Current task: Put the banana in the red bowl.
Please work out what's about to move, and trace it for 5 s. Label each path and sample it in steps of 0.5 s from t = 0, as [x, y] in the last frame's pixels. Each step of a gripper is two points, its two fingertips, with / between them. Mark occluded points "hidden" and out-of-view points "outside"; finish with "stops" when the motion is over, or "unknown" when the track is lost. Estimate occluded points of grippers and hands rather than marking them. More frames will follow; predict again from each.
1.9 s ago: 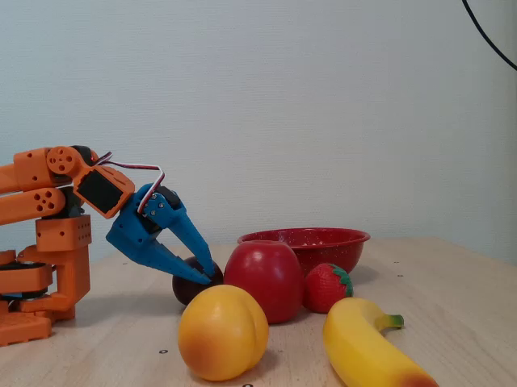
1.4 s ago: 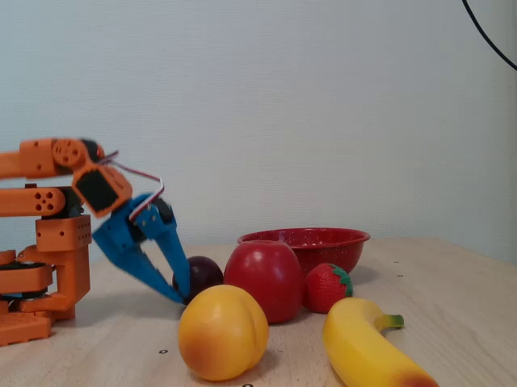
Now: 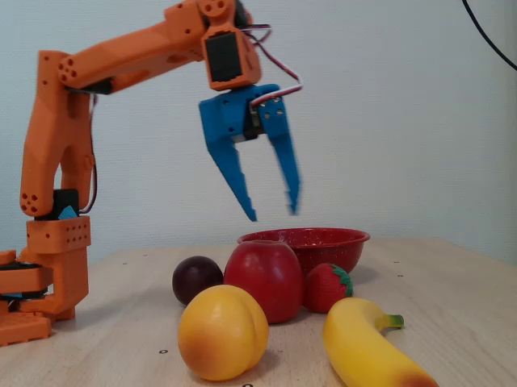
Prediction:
yellow banana: [371, 348] [371, 348] [371, 348] [371, 348] [371, 348] [370, 348] [363, 349] [357, 349] [343, 344] [336, 291] [331, 187]
blue robot gripper: [254, 221]/[293, 214] [263, 261]/[335, 241] [271, 302]/[376, 268] [279, 342]/[418, 295] [284, 361]/[421, 314] [289, 376]/[420, 332] [295, 376]/[402, 343] [301, 375]/[384, 355] [296, 366]/[371, 353] [298, 315]/[366, 298] [300, 218]/[359, 186]

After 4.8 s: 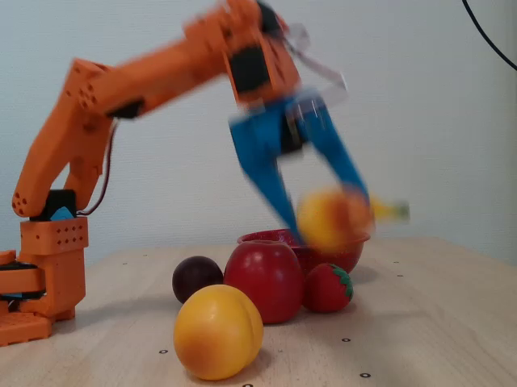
yellow banana: [338, 217] [320, 143] [308, 157] [293, 192] [291, 217] [292, 230] [292, 229] [292, 228] [295, 228] stops
blue robot gripper: [305, 246]/[371, 215] [292, 177]/[343, 142] [281, 183]/[318, 154] [266, 213]/[295, 189] [265, 226]/[294, 209] [259, 233]/[285, 220] [238, 237]/[256, 227] [218, 242]/[227, 233] [209, 268]/[213, 260] [209, 284]/[212, 277] [208, 285]/[211, 277]

